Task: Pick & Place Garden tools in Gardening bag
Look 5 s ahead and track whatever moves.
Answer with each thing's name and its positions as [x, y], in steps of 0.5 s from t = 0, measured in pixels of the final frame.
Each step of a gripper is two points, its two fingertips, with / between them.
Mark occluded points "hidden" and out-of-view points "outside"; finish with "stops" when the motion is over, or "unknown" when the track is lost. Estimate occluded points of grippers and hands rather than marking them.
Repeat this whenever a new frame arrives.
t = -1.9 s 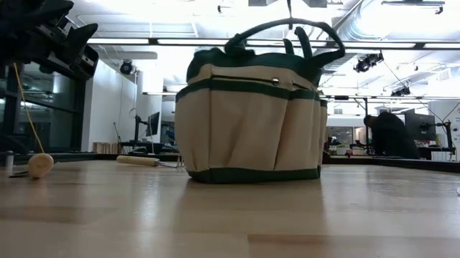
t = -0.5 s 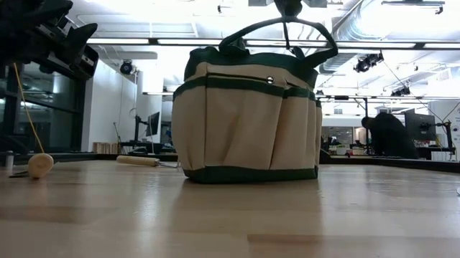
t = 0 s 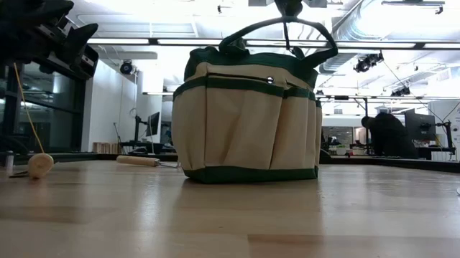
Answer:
thin black garden tool: [286, 34] [285, 34] [281, 36] [276, 38] [275, 39] [272, 40] hidden hidden hidden hidden hidden
robot's left gripper: [95, 32]/[72, 12] [117, 59]/[107, 43] [123, 67]/[113, 51] [122, 70]/[111, 53] [121, 69]/[109, 52] [120, 69]/[107, 51] [118, 70]/[105, 52] [117, 71]/[104, 53] [116, 70]/[102, 52] [116, 70]/[102, 52] [114, 78]/[100, 61]
robot's right gripper: outside outside [247, 6]/[247, 6] [251, 11]/[251, 11] [251, 11]/[251, 11] [251, 8]/[250, 13] [252, 6]/[250, 16] [273, 14]/[273, 23] [313, 61]/[314, 66] [339, 88]/[338, 92] [371, 90]/[368, 97]

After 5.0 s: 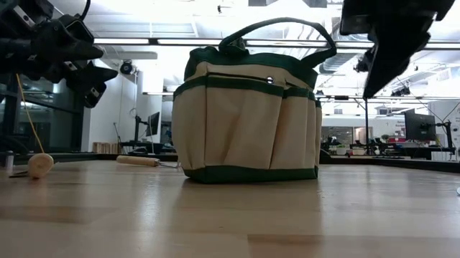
robot's left gripper: [114, 78]/[100, 61] [114, 79]/[100, 62] [112, 84]/[99, 67] [111, 87]/[98, 70] [113, 87]/[101, 71] [118, 76]/[106, 60] [122, 74]/[108, 58] [127, 84]/[111, 68] [130, 80]/[111, 64] [150, 90]/[129, 75] [155, 78]/[128, 58]
robot's right gripper: [371, 90]/[368, 97] [420, 98]/[416, 106] outside outside [452, 135]/[444, 138] [346, 113]/[353, 116] [335, 139]/[338, 139] [334, 141]/[335, 141] [331, 146]/[331, 146] [322, 138]/[322, 138] [309, 134]/[309, 134]

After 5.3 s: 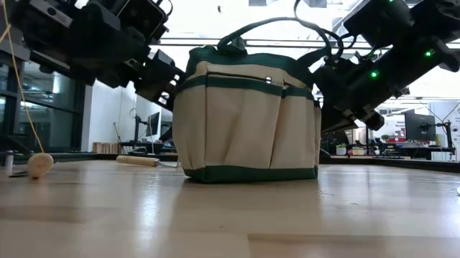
beige and green gardening bag: [248, 111] [249, 111] [251, 111] [261, 112] [267, 111] stops
robot's left gripper: [170, 74]/[136, 53] [173, 86]/[142, 66] [183, 96]/[158, 79] [200, 115]/[186, 101] [200, 120]/[188, 108] [182, 127]/[170, 115] [164, 113]/[155, 105] [151, 95]/[143, 87] [146, 91]/[137, 84] [130, 62]/[123, 53] [113, 75]/[105, 65]
robot's right gripper: [308, 134]/[308, 134] [310, 135]/[310, 135] [316, 135]/[316, 135] [327, 133]/[327, 133] [337, 134]/[337, 134] [348, 144]/[348, 144] [368, 112]/[368, 112] [366, 78]/[366, 79] [359, 67]/[360, 81] [339, 56]/[343, 70] [327, 49]/[329, 65]

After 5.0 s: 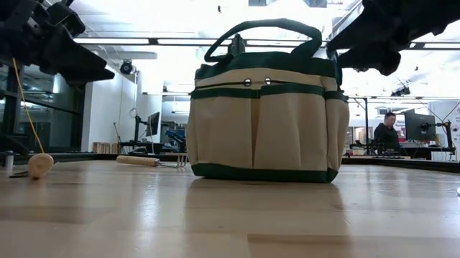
beige and green gardening bag: [267, 111] [268, 111] [268, 111] [264, 111] [262, 110] [265, 110] [274, 110] [273, 110] [266, 110] [255, 110] [247, 109]
robot's left gripper: [113, 75]/[105, 65] [111, 77]/[103, 66] [110, 78]/[103, 68] [110, 79]/[103, 69] [110, 80]/[103, 69] [110, 80]/[103, 69] [110, 80]/[102, 69] [110, 80]/[103, 69] [109, 81]/[102, 70] stops
robot's right gripper: [327, 49]/[329, 65] [322, 50]/[323, 59] [322, 48]/[322, 52] [318, 37]/[318, 41] [321, 37]/[320, 41] [326, 31]/[325, 34] [333, 25]/[332, 29] [331, 27]/[329, 31] [321, 37]/[320, 41] [312, 37]/[311, 40] [312, 29]/[310, 33]

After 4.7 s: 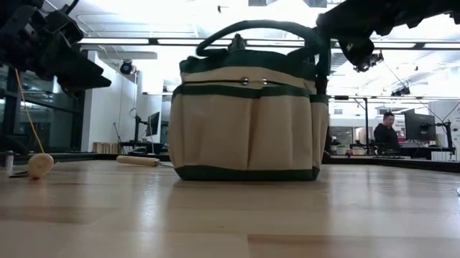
beige and green gardening bag: [249, 110] [246, 109] [243, 109] [241, 109] [238, 109] [236, 109] [235, 109] [235, 109] [235, 109] [232, 110] [226, 110]
robot's right gripper: [315, 26]/[314, 30] [311, 25]/[309, 30] [303, 47]/[302, 51] [299, 37]/[298, 41] [299, 36]/[298, 41] [299, 34]/[297, 41] [298, 30]/[296, 38] [297, 22]/[294, 36] [297, 14]/[292, 34] [282, 30]/[281, 36] [276, 24]/[276, 27]

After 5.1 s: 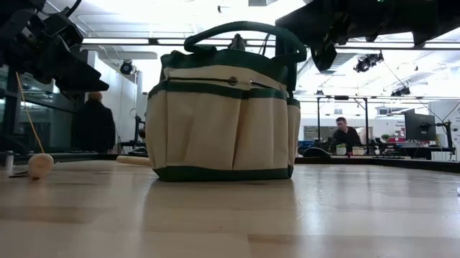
beige and green gardening bag: [224, 110] [223, 109] [223, 108] [227, 109] [236, 112] [244, 114] stops
robot's right gripper: [275, 25]/[275, 29] [277, 23]/[276, 27] [280, 34]/[279, 38] [284, 39]/[283, 42] [293, 48]/[293, 50] [296, 45]/[296, 47] [304, 48]/[304, 48] [294, 40]/[295, 41] [286, 38]/[288, 44] [303, 46]/[305, 51] [318, 59]/[320, 63]

